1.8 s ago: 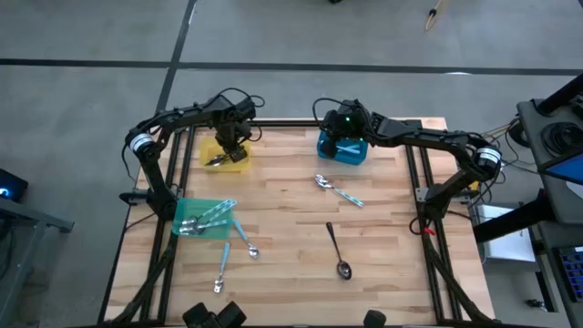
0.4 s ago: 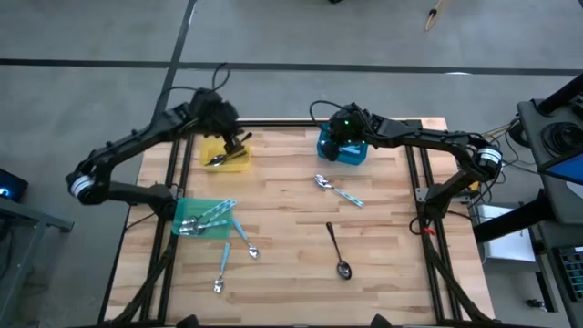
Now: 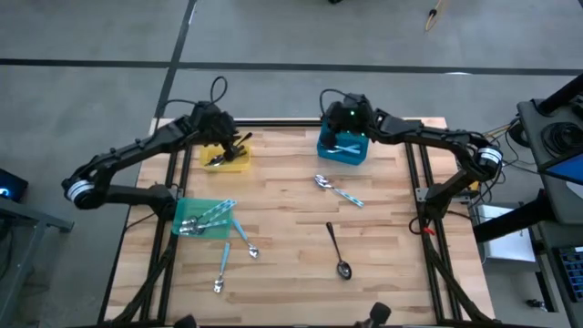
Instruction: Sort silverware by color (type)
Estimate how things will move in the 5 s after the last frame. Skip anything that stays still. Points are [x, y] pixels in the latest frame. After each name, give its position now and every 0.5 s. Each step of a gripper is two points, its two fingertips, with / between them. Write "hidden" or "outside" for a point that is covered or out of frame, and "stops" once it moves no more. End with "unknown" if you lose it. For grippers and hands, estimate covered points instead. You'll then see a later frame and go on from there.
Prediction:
robot's left gripper: [239, 133]/[240, 136] [234, 143]/[236, 146] [233, 146]/[235, 149] [234, 145]/[234, 145] [225, 147]/[225, 147] [226, 154]/[226, 154] [229, 150]/[229, 150] [226, 146]/[228, 149] [237, 134]/[239, 136] [257, 144]/[258, 148] [262, 171]/[263, 175]
robot's right gripper: [320, 118]/[320, 117] [326, 105]/[326, 105] [328, 102]/[328, 102] [331, 101]/[331, 101] [333, 100]/[333, 100] [334, 102]/[334, 102] [334, 103]/[335, 103] [335, 104]/[335, 104] [332, 113]/[332, 113] [318, 155]/[318, 155] [340, 190]/[340, 190]

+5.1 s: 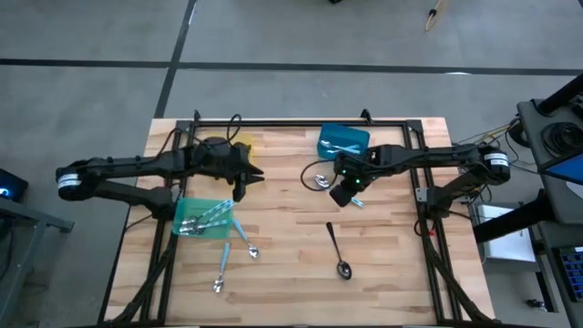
spoon with patterned teal handle: [338, 190] [338, 190] [338, 190] [334, 189] [324, 194] [319, 196] [316, 196] [317, 195] [317, 194] [316, 191] [311, 182]
robot's left gripper: [263, 174]/[264, 178] [266, 177]/[266, 181] [266, 177]/[266, 182] [266, 177]/[267, 181] [274, 170]/[274, 175] [287, 176]/[287, 187] [300, 183]/[299, 194] [312, 187]/[311, 198] [311, 188]/[311, 194] [310, 192]/[310, 193] [299, 189]/[299, 189]
robot's right gripper: [343, 191]/[343, 191] [346, 200]/[349, 196] [344, 201]/[347, 193] [341, 196]/[342, 195] [330, 204]/[330, 203] [325, 200]/[325, 199] [322, 198]/[323, 197] [324, 198]/[324, 197] [325, 198]/[325, 197] [322, 198]/[323, 195] [321, 196]/[324, 186]

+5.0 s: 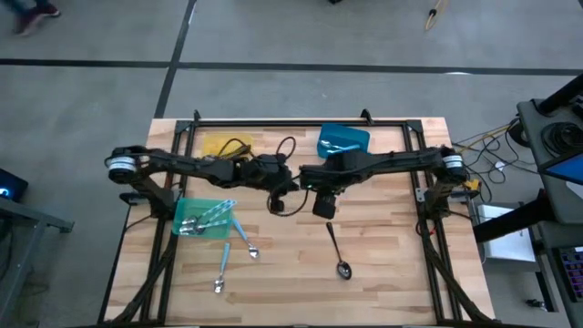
spoon with patterned teal handle: [311, 182] [272, 188] [259, 194] [253, 197] [252, 198] [250, 200] [240, 204] [223, 210] [215, 214] [210, 216] [209, 217]
robot's left gripper: [299, 189]/[299, 189] [261, 190]/[261, 190] [241, 201]/[241, 201] [239, 201]/[239, 201] [239, 201]/[239, 201] [239, 198]/[239, 202] [228, 173]/[231, 181] [221, 162]/[223, 170] stops
robot's right gripper: [321, 196]/[324, 186] [308, 183]/[310, 172] [281, 193]/[281, 181] [263, 204]/[261, 192] [261, 200]/[260, 194] [261, 199]/[261, 197] [253, 201]/[252, 199] [235, 206]/[235, 204] [225, 211]/[224, 208] [220, 212]/[220, 210] [219, 213]/[219, 210]

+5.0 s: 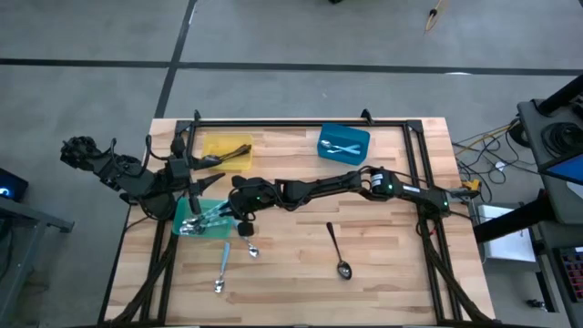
black spoon: [339, 252] [339, 252] [339, 252] [339, 252] [339, 252] [339, 252] [339, 251] [339, 246] [339, 239] [335, 225] [335, 225]
robot's left gripper: [222, 163]/[225, 172] [222, 163]/[225, 172] [222, 163]/[225, 172] [228, 168]/[231, 177] [236, 175]/[238, 184] [241, 180]/[243, 188] [242, 180]/[244, 188] [243, 179]/[245, 188] [243, 178]/[246, 187] [245, 176]/[248, 185] [276, 199]/[276, 208]
robot's right gripper: [219, 213]/[219, 210] [221, 215]/[221, 209] [232, 216]/[231, 206] [276, 212]/[276, 204] [311, 235]/[315, 228] [335, 242]/[340, 234] [333, 246]/[339, 240] [335, 241]/[337, 240] [326, 230]/[326, 230] [317, 214]/[317, 214] [317, 214]/[318, 214]

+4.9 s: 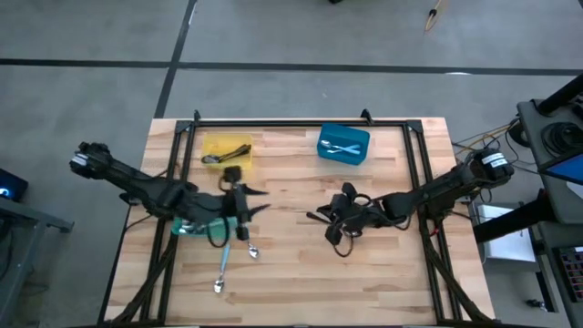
black spoon: [335, 225] [335, 225] [336, 225] [336, 225] [336, 225] [336, 225] [336, 225] [336, 225] [335, 222] [331, 215] [324, 207]
robot's left gripper: [269, 193]/[270, 202] [298, 205]/[297, 213] [312, 209]/[311, 217] [319, 207]/[319, 215] [319, 212]/[319, 218] [318, 213]/[317, 219] [317, 212]/[317, 219] [317, 212]/[317, 219] [317, 212]/[317, 218] [316, 207]/[316, 213] [308, 197]/[307, 204]
robot's right gripper: [317, 210]/[317, 210] [336, 228]/[336, 228] [345, 242]/[345, 242] [366, 237]/[366, 237] [371, 242]/[372, 242] [363, 234]/[371, 233] [357, 232]/[366, 231] [347, 233]/[354, 232] [349, 231]/[350, 231] [347, 223]/[347, 223] [349, 203]/[349, 203]

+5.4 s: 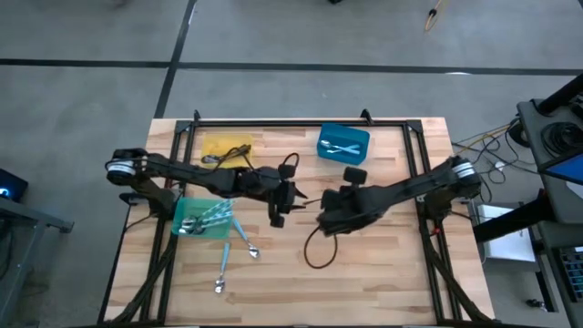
black spoon: [317, 200] [311, 200] [308, 198] [308, 193] [308, 188] [308, 187] [306, 187] [307, 185] [308, 184] [305, 184] [302, 182]
robot's left gripper: [307, 198]/[306, 206] [305, 195]/[305, 202] [313, 200]/[313, 200] [319, 201]/[319, 201] [318, 194]/[318, 194] [321, 193]/[321, 193] [320, 192]/[320, 192] [320, 190]/[320, 191] [319, 184]/[319, 184] [319, 183]/[319, 183] [311, 170]/[311, 170]
robot's right gripper: [341, 194]/[341, 194] [326, 190]/[326, 190] [321, 188]/[321, 187] [317, 186]/[318, 183] [319, 171]/[320, 167] [312, 178]/[313, 174] [311, 179]/[314, 172] [312, 177]/[319, 158] [314, 174]/[321, 155] [326, 180]/[333, 161] [317, 200]/[325, 184]

